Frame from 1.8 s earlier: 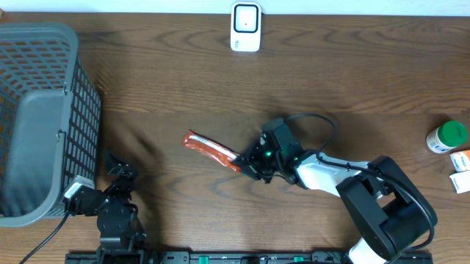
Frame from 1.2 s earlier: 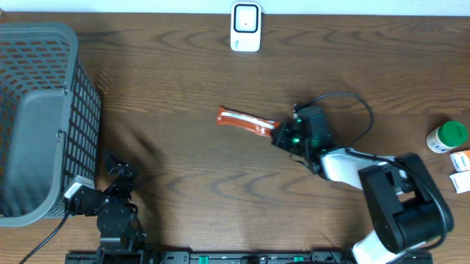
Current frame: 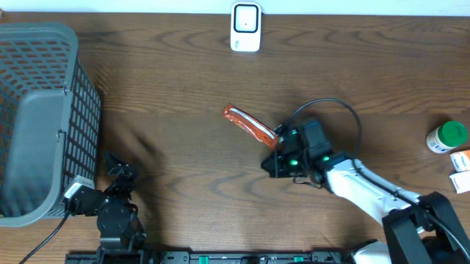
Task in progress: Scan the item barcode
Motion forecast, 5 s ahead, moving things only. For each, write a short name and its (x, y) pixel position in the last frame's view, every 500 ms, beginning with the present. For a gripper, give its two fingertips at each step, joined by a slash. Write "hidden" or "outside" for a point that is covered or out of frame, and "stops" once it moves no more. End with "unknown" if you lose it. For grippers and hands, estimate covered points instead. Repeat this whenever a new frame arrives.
red snack bar: (251, 125) (252, 124) (249, 121) (249, 121) (249, 121) (247, 119) (248, 121) (254, 126) (265, 147) (271, 157) (270, 159)
robot's right gripper: (263, 165)/(263, 165) (267, 146)/(267, 146) (269, 124)/(292, 130) (254, 138)/(275, 160) (264, 117)/(274, 147) (252, 108)/(257, 130) (257, 121)/(257, 121) (255, 115)/(255, 115) (272, 149)/(272, 149) (269, 147)/(292, 149) (263, 143)/(279, 147)

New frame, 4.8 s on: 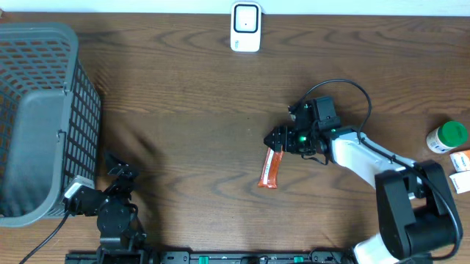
red snack bar: (272, 158) (267, 162) (267, 161) (273, 136) (271, 127) (269, 112) (263, 48) (264, 18) hidden hidden hidden
robot's right gripper: (266, 143)/(286, 147) (264, 152)/(264, 152) (267, 152)/(267, 152) (272, 116)/(272, 116) (271, 110)/(271, 110) (270, 97)/(270, 97) (265, 39)/(265, 39) outside outside outside (227, 10)/(227, 10)

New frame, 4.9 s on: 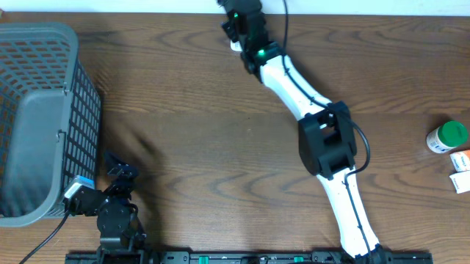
red snack bar: hidden hidden (281, 65) (379, 95) (416, 142) stops
robot's right gripper: (235, 5)/(235, 5) (230, 40)/(230, 40) (288, 53)/(288, 53) (386, 87)/(386, 87) (404, 113)/(425, 124) outside outside (442, 7)/outside (467, 183)/outside (455, 222)/outside outside

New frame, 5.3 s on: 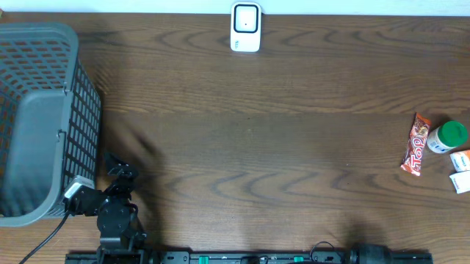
robot's left gripper: (82, 179)/(106, 152) (82, 179)/(106, 152) (82, 179)/(106, 152) (82, 179)/(106, 152) (82, 179)/(106, 152) (82, 179)/(106, 152) (82, 179)/(107, 152) (96, 164)/(133, 149) (108, 158)/(147, 149) (113, 156)/(152, 150) (114, 155)/(152, 150)
robot's right gripper: outside (434, 238)/outside (376, 147)/(431, 141) (356, 141)/(396, 142) (350, 147)/(386, 151) stops

